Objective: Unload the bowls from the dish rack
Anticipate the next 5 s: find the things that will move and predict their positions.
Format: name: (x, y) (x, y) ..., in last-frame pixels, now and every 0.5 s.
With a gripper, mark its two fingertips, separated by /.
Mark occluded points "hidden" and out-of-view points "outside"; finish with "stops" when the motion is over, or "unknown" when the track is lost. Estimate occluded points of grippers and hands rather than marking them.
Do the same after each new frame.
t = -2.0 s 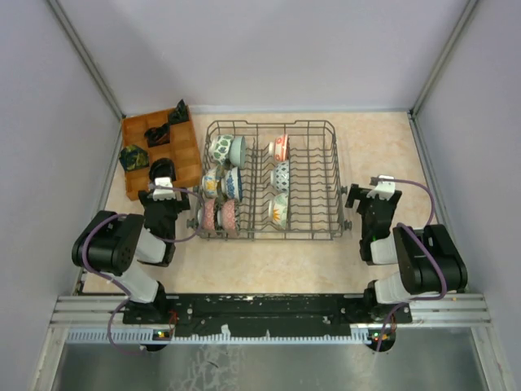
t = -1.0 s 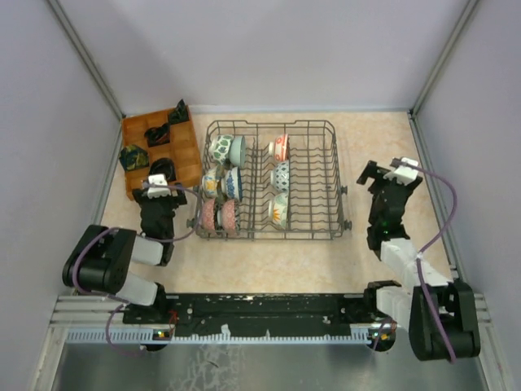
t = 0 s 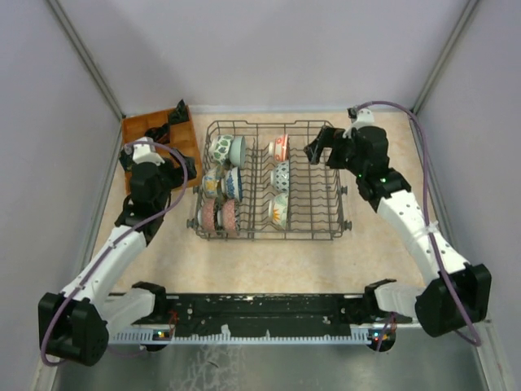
orange and white patterned bowl: (279, 148) (279, 148) (279, 148) (279, 148) (279, 148) (278, 147) (280, 141) (294, 123) (335, 113) (366, 143) (368, 142)
robot's left gripper: (169, 168)/(193, 158) (178, 156)/(204, 149) (177, 154)/(204, 147) (175, 164)/(201, 156) (172, 162)/(199, 153) stops
robot's right gripper: (306, 148)/(332, 149) (300, 144)/(325, 146) (285, 145)/(301, 148) (277, 142)/(288, 146) (275, 141)/(280, 143) (276, 142)/(277, 142) (280, 133)/(281, 134) (285, 122)/(286, 122) (340, 93)/(340, 93) (355, 141)/(356, 141) (355, 137)/(356, 137)

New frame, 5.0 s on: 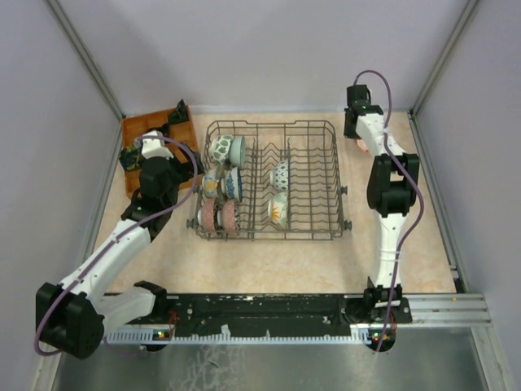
blue-dotted bowl with blue interior: (280, 176) (280, 176) (280, 176) (280, 176) (280, 176) (280, 176) (280, 176) (280, 176) (279, 174) (278, 159) (321, 106)
robot's right gripper: (354, 138)/(355, 138) (351, 142)/(355, 143) (345, 141)/(361, 142) (335, 119)/(353, 123) (287, 161)/(300, 164) (277, 165)/(287, 167) (278, 172)/(285, 174) (278, 173)/(280, 174) (274, 169)/(275, 170) (273, 156)/(274, 156) (307, 102)/(307, 102)

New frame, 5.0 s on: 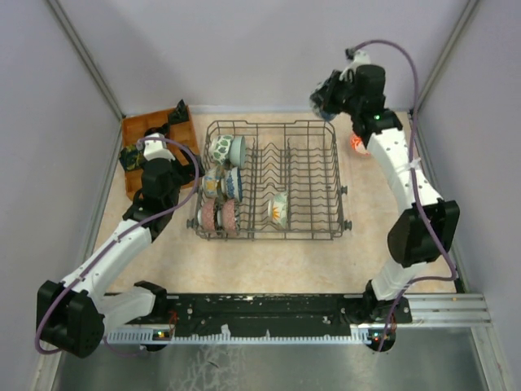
blue-dotted bowl with blue interior: (324, 102) (364, 111) (367, 127) (368, 134) (366, 139) stops
robot's right gripper: (313, 96)/(314, 96) (350, 105)/(350, 105) (355, 122)/(356, 122) (356, 130)/(357, 130) (354, 138)/(355, 138) (352, 139)/(354, 139) (348, 138)/(357, 138) (348, 132)/(366, 134) (314, 151)/(334, 154) (283, 185)/(298, 187) (278, 199)/(288, 201)

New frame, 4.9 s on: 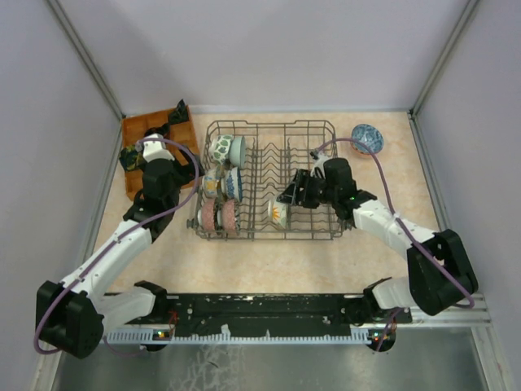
white bowl with orange flower: (278, 210) (278, 210) (278, 209) (278, 198) (285, 139) (351, 99) (377, 129) (375, 134) (371, 137) stops
robot's right gripper: (278, 199)/(289, 200) (276, 204)/(281, 205) (277, 205)/(277, 205) (275, 196)/(276, 196) (280, 142)/(281, 142) (339, 93)/(339, 93) (363, 126)/(363, 126) (361, 131)/(362, 131) (358, 136)/(358, 136) (356, 134)/(358, 135) (352, 128)/(360, 129)

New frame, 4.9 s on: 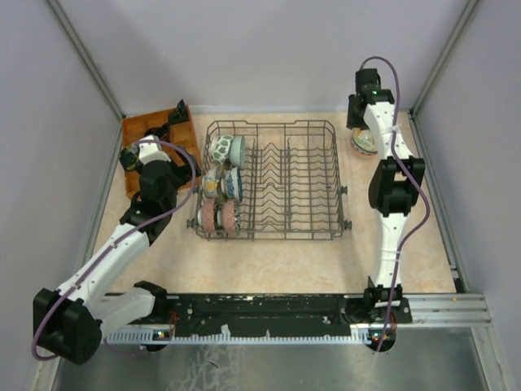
pink bowl with dark floral interior: (228, 216) (228, 216) (228, 216) (228, 216) (228, 216) (228, 216) (228, 216) (229, 214) (235, 185) (323, 97) (357, 117)
robot's right gripper: (353, 129)/(360, 129) (330, 120)/(354, 122) (257, 179)/(275, 175) (234, 212)/(250, 208) (230, 215)/(241, 213) (228, 219)/(234, 219) (226, 219)/(228, 218) (227, 217)/(227, 217) (227, 203)/(227, 203) (305, 102)/(306, 102) (343, 112)/(343, 112)

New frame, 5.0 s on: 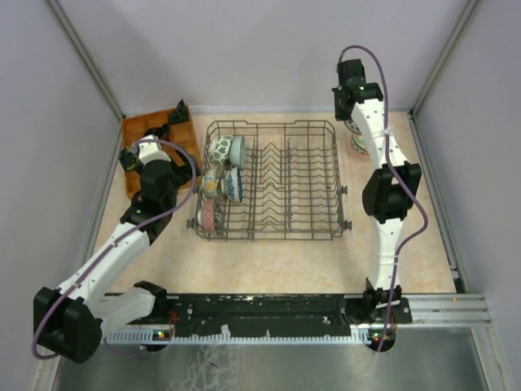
pink bowl with dark floral interior: (359, 119) (376, 125) (374, 133) (372, 134) stops
robot's right gripper: (346, 118)/(346, 118) (362, 125)/(362, 125) (360, 134)/(360, 134) (358, 136)/(358, 136) (356, 136)/(360, 136) (352, 131)/(364, 131) (300, 124)/(319, 122) (242, 174)/(256, 171) (234, 185)/(247, 183) (231, 189)/(240, 188) (229, 187)/(231, 186)

